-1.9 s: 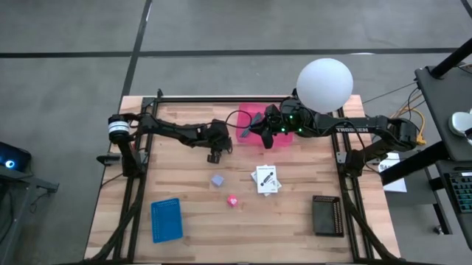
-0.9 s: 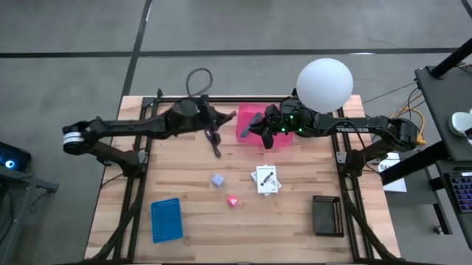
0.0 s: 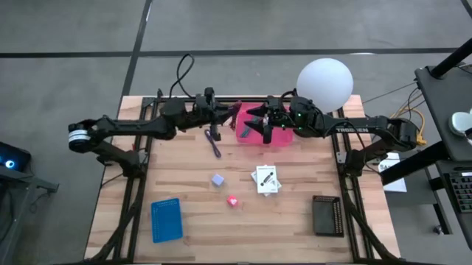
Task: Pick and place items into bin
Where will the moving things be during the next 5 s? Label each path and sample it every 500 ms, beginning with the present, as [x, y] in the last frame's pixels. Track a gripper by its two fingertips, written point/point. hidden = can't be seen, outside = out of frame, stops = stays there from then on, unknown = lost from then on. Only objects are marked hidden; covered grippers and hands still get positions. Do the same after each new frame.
maroon coiled cable: [235, 116] [242, 113] [244, 112] [244, 112] [244, 111] [244, 111] [245, 110] [253, 111] [265, 116] [275, 119] [276, 124]
robot's left gripper: [237, 105]/[237, 105] [245, 104]/[245, 104] [245, 102]/[245, 103] [245, 102]/[245, 102] [245, 101]/[245, 101] [245, 101]/[245, 101] [242, 97]/[243, 103] [238, 97]/[240, 106] stops
robot's right gripper: [244, 121]/[246, 112] [244, 122]/[245, 113] [244, 121]/[245, 111] [242, 120]/[243, 110] [242, 117]/[243, 112] [243, 115]/[243, 115] [243, 116]/[243, 116] [252, 118]/[252, 118] [268, 124]/[268, 124] [280, 127]/[280, 127] [280, 127]/[280, 127]

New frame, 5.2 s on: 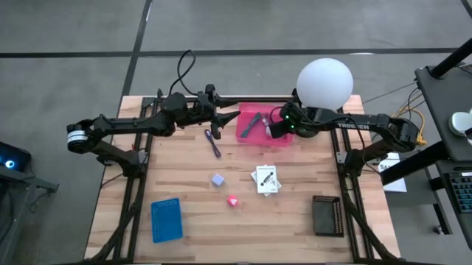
purple coiled cable: [213, 144] [213, 144] [213, 144] [213, 144] [213, 144] [213, 144] [214, 144] [214, 143] [214, 143] [217, 139] [232, 120]
robot's left gripper: [237, 100]/[239, 109] [237, 113]/[239, 121] [223, 132]/[225, 139] [212, 139]/[218, 142] [209, 135]/[216, 136] [205, 138]/[212, 138] [211, 140]/[218, 140] [211, 141]/[217, 143] [212, 143]/[213, 143] [217, 140]/[218, 140] [234, 117]/[235, 117]
robot's right gripper: [279, 127]/[281, 127] [270, 125]/[275, 123] [265, 116]/[268, 114] [265, 116]/[268, 114] [265, 116]/[268, 114] [265, 116]/[268, 114] [265, 116]/[268, 114] [265, 116]/[268, 114] [266, 116]/[268, 114] [266, 116]/[268, 115] [260, 120]/[262, 118]

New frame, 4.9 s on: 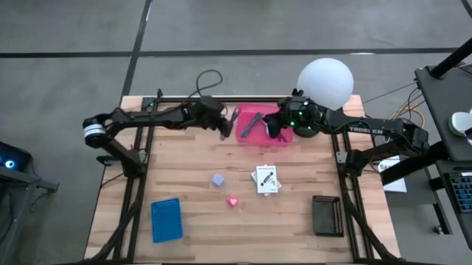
purple coiled cable: [230, 124] [239, 105] [248, 99] [252, 100] [251, 98] [251, 96] [251, 96] [251, 97] [254, 105] [260, 109] [264, 122]
robot's left gripper: [231, 123]/[231, 123] [237, 97]/[237, 97] [248, 96]/[248, 96] [252, 98]/[252, 99] [251, 95]/[251, 95] [251, 95]/[251, 95] [251, 95]/[251, 95] [251, 96]/[252, 98] [249, 97]/[250, 102] stops
robot's right gripper: [262, 119]/[264, 117] [254, 116]/[258, 110] [253, 112]/[257, 102] [253, 113]/[257, 104] [253, 114]/[256, 104] [248, 112]/[251, 103] [250, 107]/[251, 103] [251, 105]/[251, 105] [255, 113]/[255, 113] [265, 122]/[265, 122] [268, 122]/[268, 122]

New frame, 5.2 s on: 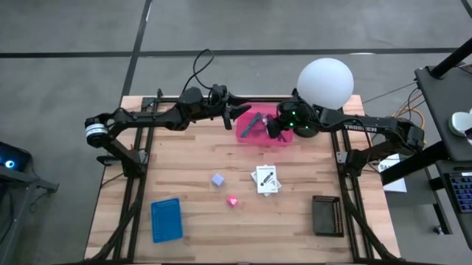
robot's left gripper: [248, 99]/[250, 104] [250, 106]/[250, 111] [247, 139]/[246, 144] [246, 155]/[243, 162] [233, 161]/[229, 169] [227, 159]/[221, 170] [220, 168]/[214, 180] [223, 170]/[218, 182] [223, 173]/[216, 185] [223, 173]/[217, 184] [225, 174]/[221, 182]
robot's right gripper: [267, 123]/[268, 122] [266, 123]/[269, 121] [261, 124]/[265, 121] [257, 139]/[258, 133] [264, 145]/[263, 139] [268, 150]/[267, 144] [269, 151]/[268, 145] stops

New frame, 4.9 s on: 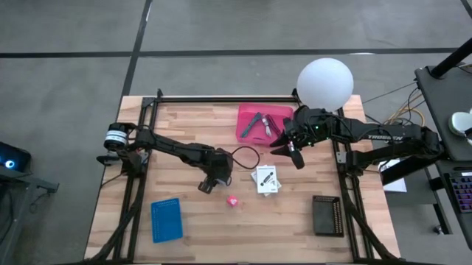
lavender cube: [218, 180] [213, 181] [208, 182] hidden hidden hidden hidden hidden [163, 214] stops
robot's left gripper: [224, 175]/[220, 182] [218, 172]/[215, 180] [209, 175]/[209, 183] [189, 188]/[191, 197] [171, 200]/[173, 209] [164, 205]/[165, 215] [164, 206]/[164, 215] [163, 205]/[163, 216] [173, 208]/[173, 220] [208, 197]/[206, 209] [232, 194]/[226, 209]

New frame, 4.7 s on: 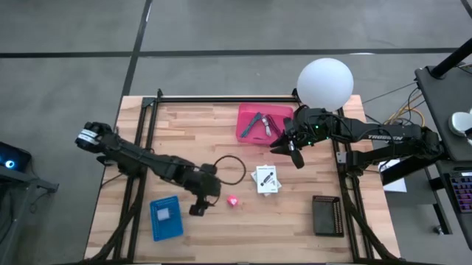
pink cube with white mark: [232, 200] [232, 200] [232, 200] [232, 200] [232, 200] [231, 199] [225, 194] [221, 191] hidden hidden hidden
robot's left gripper: [218, 193]/[214, 206] [240, 193]/[233, 208] [238, 194]/[230, 208] [239, 193]/[231, 207] [237, 195]/[232, 205] [234, 197]/[231, 203] [225, 191]/[223, 198] [217, 189]/[217, 196] [194, 207]/[195, 214] [171, 219]/[173, 227] [167, 221]/[169, 228]

